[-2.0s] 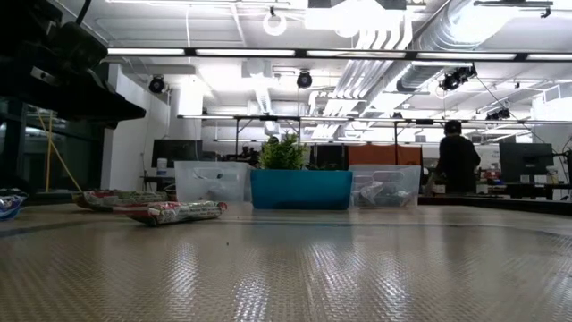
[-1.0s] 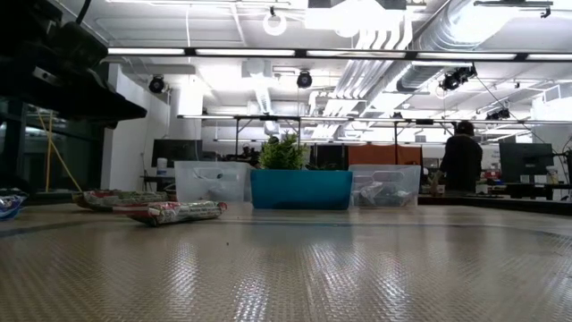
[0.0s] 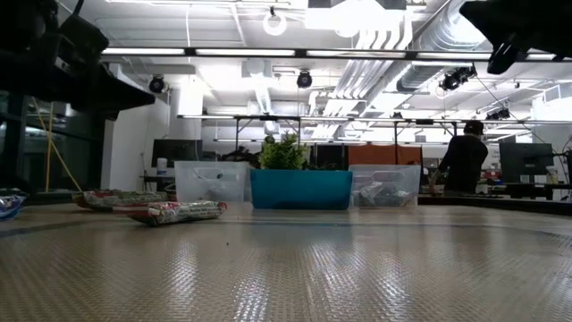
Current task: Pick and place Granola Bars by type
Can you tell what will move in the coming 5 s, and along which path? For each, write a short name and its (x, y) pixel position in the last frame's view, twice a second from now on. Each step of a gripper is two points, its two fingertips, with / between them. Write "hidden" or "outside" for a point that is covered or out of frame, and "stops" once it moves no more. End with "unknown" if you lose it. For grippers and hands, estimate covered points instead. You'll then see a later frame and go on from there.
robot's left gripper: (153, 101)/(153, 101) (158, 42)/(158, 42) (154, 0)/(154, 0) outside (132, 4)/outside (136, 63)/(124, 52) (151, 119)/(136, 109) (144, 167)/(129, 158) (141, 202)/(121, 200) (136, 212)/(121, 215) (134, 210)/(128, 211)
robot's right gripper: (462, 4)/(462, 4) (449, 44)/(449, 44) (441, 83)/(441, 83) stops

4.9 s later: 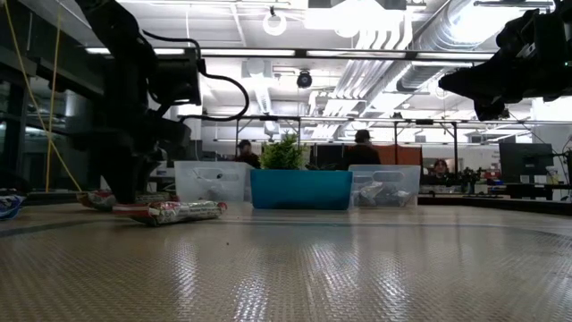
green and red granola bar: (126, 200) (117, 184) (198, 102) (201, 126) (203, 150) (214, 189) stops
robot's left gripper: (135, 212)/(127, 214) (121, 191)/(118, 190) (202, 109)/(203, 107) (198, 107)/(202, 105) (207, 162)/(212, 161) (211, 173)/(228, 166) (211, 134)/(226, 123) (176, 65)/(193, 49) (132, 66)/(153, 51) (158, 128)/(186, 117) (184, 191)/(217, 185)

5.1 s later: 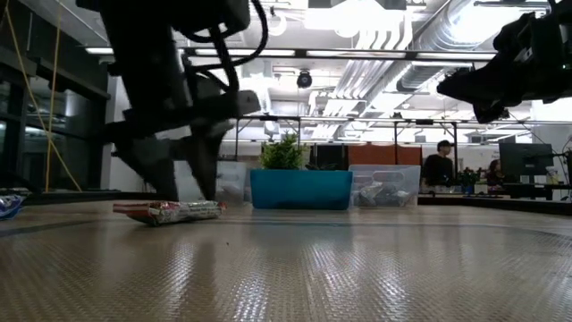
green and red granola bar: (172, 212) (174, 212) (176, 212) (177, 181) (193, 105) hidden (223, 33) (206, 102) (204, 152) (208, 176) (212, 181)
robot's left gripper: (181, 199)/(214, 195) (184, 215)/(215, 215) (179, 218)/(208, 219) (182, 214)/(196, 214) (207, 128)/(217, 123) (247, 3)/outside (231, 19)/(236, 14) (211, 106)/(216, 104) (212, 156)/(218, 154) (210, 170)/(218, 168) (211, 163)/(227, 158)
robot's right gripper: (439, 88)/(439, 88) (438, 93)/(438, 93) (437, 95)/(437, 95) (437, 96)/(437, 96) (437, 97)/(437, 97) (437, 99)/(437, 99) stops

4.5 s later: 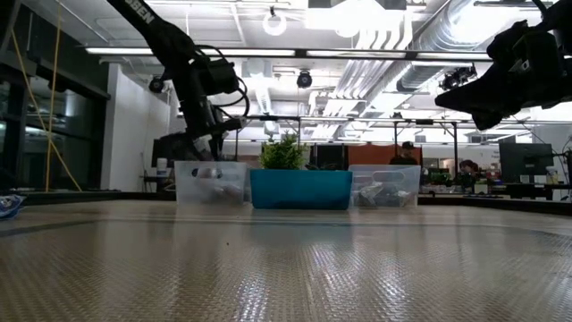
green and red granola bar: (208, 176) (212, 181) (215, 186) stops
robot's left gripper: (210, 170)/(218, 168) (211, 163)/(227, 158) (195, 101)/(210, 93) (157, 66)/(176, 54) (125, 67)/(151, 55) (57, 93)/(98, 85) outside/(46, 128) outside/(15, 138) outside/(4, 194) outside outside

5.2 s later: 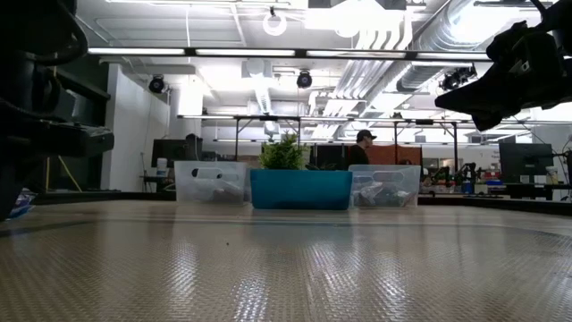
blue granola bar: (9, 204) (41, 163) (85, 117) (182, 55) (245, 30) (256, 60) (270, 94) (282, 134) (290, 158) (297, 170) hidden
robot's left gripper: outside (2, 201)/(25, 202) (127, 122)/(141, 115) (199, 34)/(207, 23) (270, 31)/(275, 21) (271, 59)/(274, 52) (280, 87)/(282, 83) (289, 133)/(289, 132) (305, 160)/(304, 163) (308, 165)/(307, 168) (308, 162)/(308, 168)

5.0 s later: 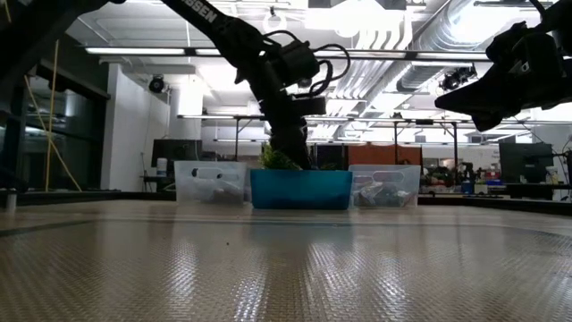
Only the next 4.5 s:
robot's left gripper: (308, 162)/(308, 168) (306, 112)/(308, 107) (224, 36)/(224, 31) outside (104, 25)/(104, 25) (113, 15)/(113, 15) (130, 40)/(130, 40) (147, 70)/(147, 70) (148, 89)/(148, 89) (148, 90)/(148, 90)

